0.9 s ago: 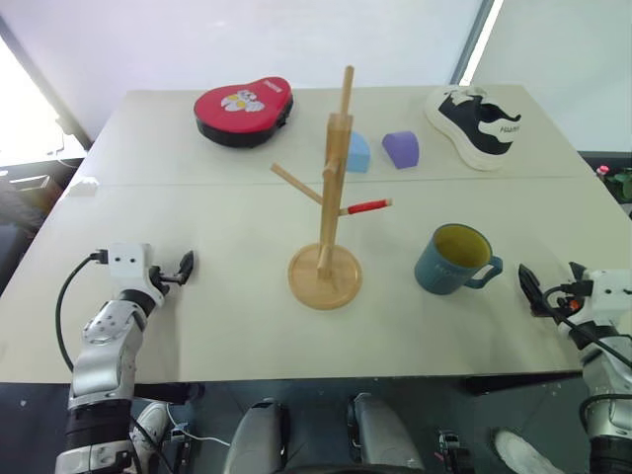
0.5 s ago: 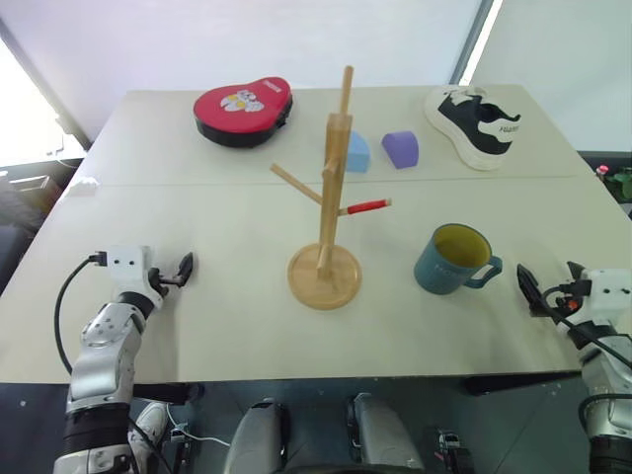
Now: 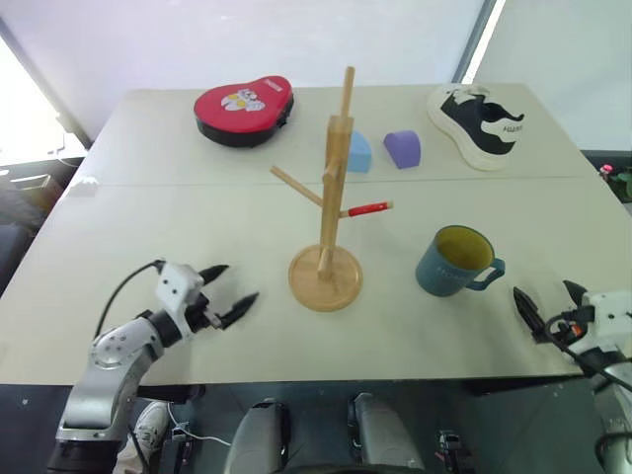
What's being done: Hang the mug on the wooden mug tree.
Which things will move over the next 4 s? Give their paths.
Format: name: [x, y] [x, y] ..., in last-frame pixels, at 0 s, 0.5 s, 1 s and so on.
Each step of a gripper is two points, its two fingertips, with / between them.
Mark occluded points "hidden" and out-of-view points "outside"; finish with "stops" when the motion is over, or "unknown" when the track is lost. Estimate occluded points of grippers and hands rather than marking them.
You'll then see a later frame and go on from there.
teal mug with yellow-green interior: [456, 260] [456, 260] [457, 260] [449, 273] [417, 274] [398, 256] [387, 244] [376, 241] [363, 251]
left gripper: [229, 266]/[259, 292] [295, 296]/[312, 345] [304, 301]/[320, 354] [302, 301]/[320, 353] [284, 283]/[304, 329] [259, 261]/[282, 300] [250, 244]/[275, 284] [256, 234]/[281, 276] [260, 229]/[285, 274]
right gripper: [515, 286]/[563, 280] [476, 283]/[523, 272] [478, 278]/[513, 267] [472, 278]/[490, 269] [441, 254]/[448, 245] [419, 222]/[422, 213] [402, 207]/[404, 197] [387, 203]/[389, 194] [380, 209]/[379, 186]

